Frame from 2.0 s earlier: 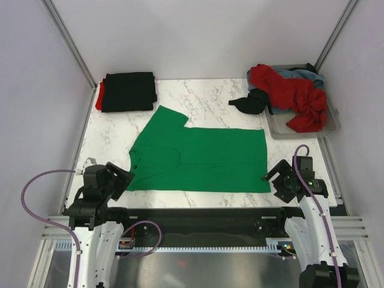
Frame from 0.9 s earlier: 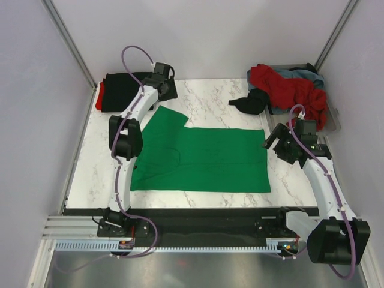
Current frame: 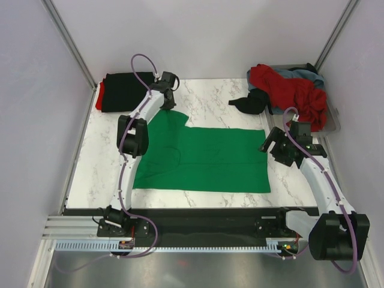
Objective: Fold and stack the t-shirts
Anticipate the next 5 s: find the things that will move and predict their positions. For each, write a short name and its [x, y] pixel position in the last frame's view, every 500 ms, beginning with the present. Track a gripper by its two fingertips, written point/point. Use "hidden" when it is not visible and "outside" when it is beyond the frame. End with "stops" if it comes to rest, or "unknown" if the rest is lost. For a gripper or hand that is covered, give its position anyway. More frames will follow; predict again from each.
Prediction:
green t-shirt: [196, 156] [197, 158] [198, 159] [198, 159] [199, 158] [200, 165] [199, 169] [199, 169] [198, 166] [199, 157] [202, 151]
robot's left gripper: [168, 110]/[170, 109] [161, 124]/[161, 124] [158, 126]/[158, 126] [158, 131]/[158, 131] [154, 125]/[154, 125] [144, 141]/[144, 141] [140, 161]/[140, 161] [139, 168]/[147, 163] [155, 164]/[162, 161] [203, 115]/[215, 107] [182, 89]/[200, 84]
robot's right gripper: [259, 149]/[275, 158] [250, 130]/[264, 135] [249, 128]/[259, 131] [250, 128]/[256, 130] [254, 129]/[254, 129] [256, 136]/[256, 136] [258, 156]/[263, 158] [252, 153]/[263, 157] [240, 165]/[250, 168] [193, 193]/[203, 195] [197, 162]/[212, 165]

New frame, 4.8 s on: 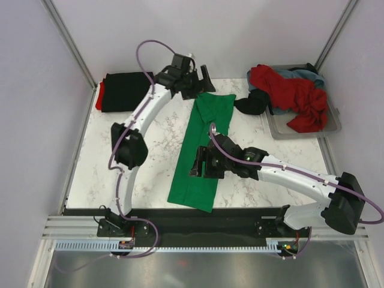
green t-shirt: [202, 151] [203, 151] [207, 147] [208, 147] [208, 148] [208, 148] [208, 148] [208, 148] [207, 136] [207, 129] [207, 128]
robot's left gripper: [198, 97]/[214, 91] [175, 155]/[194, 152] [183, 184]/[200, 181] [186, 188]/[204, 186] [178, 188]/[195, 186] [178, 202]/[192, 200] [182, 202]/[191, 201] [186, 203]/[186, 203] [192, 169]/[192, 169] [189, 140]/[189, 140] [189, 135]/[189, 135]
robot's right gripper: [190, 174]/[204, 175] [204, 125]/[218, 129] [197, 121]/[210, 123] [196, 118]/[209, 120] [213, 126]/[230, 129] [228, 195]/[239, 196] [226, 200]/[230, 201] [229, 204]/[229, 204] [222, 165]/[222, 165] [225, 137]/[225, 137] [225, 136]/[225, 136]

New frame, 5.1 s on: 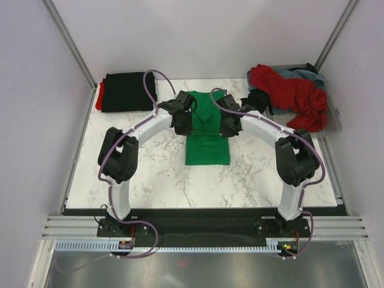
green t-shirt: [207, 128] [207, 128] [207, 128] [207, 128] [207, 128] [207, 128] [208, 132] [208, 142] [208, 144] [209, 141] [209, 136]
robot's left gripper: [190, 135]/[190, 135] [180, 117]/[193, 115] [173, 162]/[185, 160] [178, 163]/[188, 161] [182, 165]/[189, 162] [186, 163]/[188, 162] [188, 163]/[188, 163] [187, 172]/[187, 172] [188, 154]/[188, 154] [188, 130]/[188, 130] [188, 123]/[188, 123]
robot's right gripper: [225, 135]/[225, 135] [222, 108]/[236, 111] [224, 159]/[237, 162] [226, 164]/[228, 164] [226, 164]/[226, 164] [224, 164]/[224, 164] [228, 167]/[228, 167] [232, 168]/[232, 168] [234, 153]/[234, 153] [232, 129]/[232, 129] [227, 121]/[227, 121]

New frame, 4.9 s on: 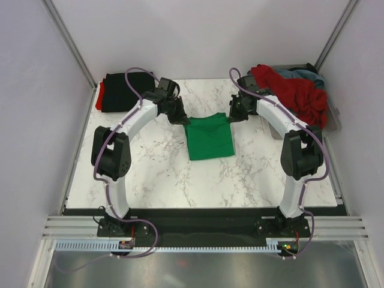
green t-shirt: [209, 137] [207, 133] [206, 132] [206, 132] [202, 132] [189, 129] [166, 118] [155, 104] [146, 91] [143, 86] [143, 83]
robot's left gripper: [189, 123]/[189, 123] [183, 116]/[189, 113] [170, 120]/[186, 115] [181, 121]/[192, 118] [189, 122]/[189, 122] [179, 111]/[179, 111] [150, 93]/[150, 93] [146, 77]/[146, 77] [142, 71]/[142, 71] [141, 66]/[141, 66] [139, 62]/[139, 62]
robot's right gripper: [229, 121]/[229, 121] [217, 105]/[228, 108] [227, 124]/[243, 128] [226, 155]/[241, 158] [228, 170]/[243, 172] [229, 169]/[244, 171] [230, 173]/[245, 175] [222, 184]/[235, 184] [214, 178]/[227, 178] stops

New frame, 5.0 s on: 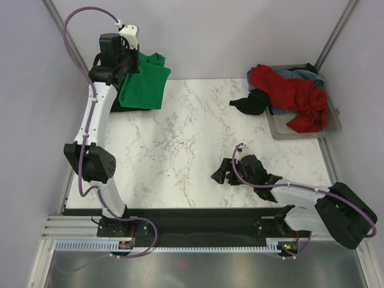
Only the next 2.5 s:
green t-shirt: [143, 83] [142, 86] [137, 87] [133, 89] [129, 92] [129, 92]
robot's left gripper: [139, 62]/[139, 62] [136, 65]/[136, 65] [130, 65]/[130, 65] [114, 68]/[114, 68] [102, 71]/[120, 68] [115, 92]/[134, 87]

